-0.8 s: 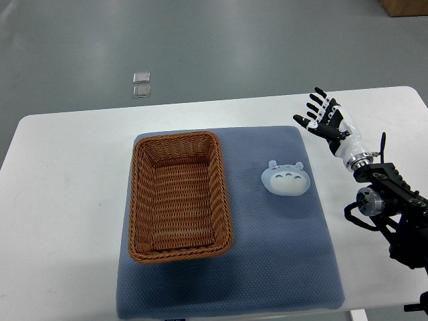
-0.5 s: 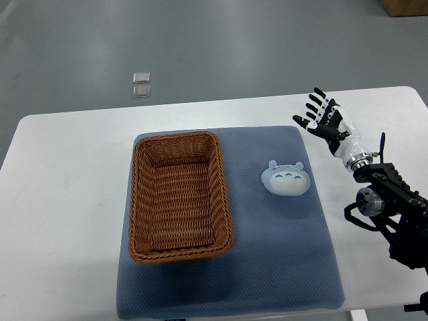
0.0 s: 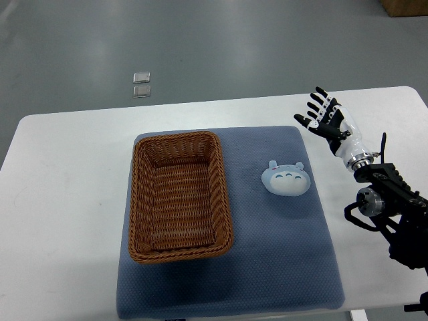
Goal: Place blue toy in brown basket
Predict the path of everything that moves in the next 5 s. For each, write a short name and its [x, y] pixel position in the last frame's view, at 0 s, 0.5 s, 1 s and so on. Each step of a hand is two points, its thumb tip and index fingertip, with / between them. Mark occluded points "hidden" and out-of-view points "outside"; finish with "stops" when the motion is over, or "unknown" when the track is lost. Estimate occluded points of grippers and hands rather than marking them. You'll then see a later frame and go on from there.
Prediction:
light blue plush toy: [286, 180] [286, 180] [286, 180] [286, 180] [286, 180] [286, 180] [287, 176] [292, 165] [246, 160] [201, 166] [187, 183]
white and black robot hand: [295, 116]/[317, 88] [290, 121]/[310, 89] [286, 126]/[302, 90] [283, 135]/[294, 95] [287, 159]/[281, 120] [291, 184]/[268, 145] [292, 191]/[264, 159] [291, 174]/[273, 157] [246, 166]/[228, 153] [210, 171]/[182, 149] [226, 162]/[196, 122]

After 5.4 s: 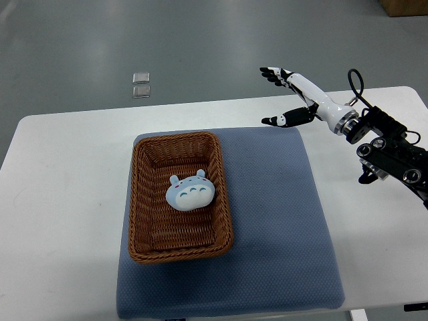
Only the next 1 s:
white and black robot hand: [263, 121]/[261, 69] [278, 115]/[285, 76] [292, 110]/[309, 84]

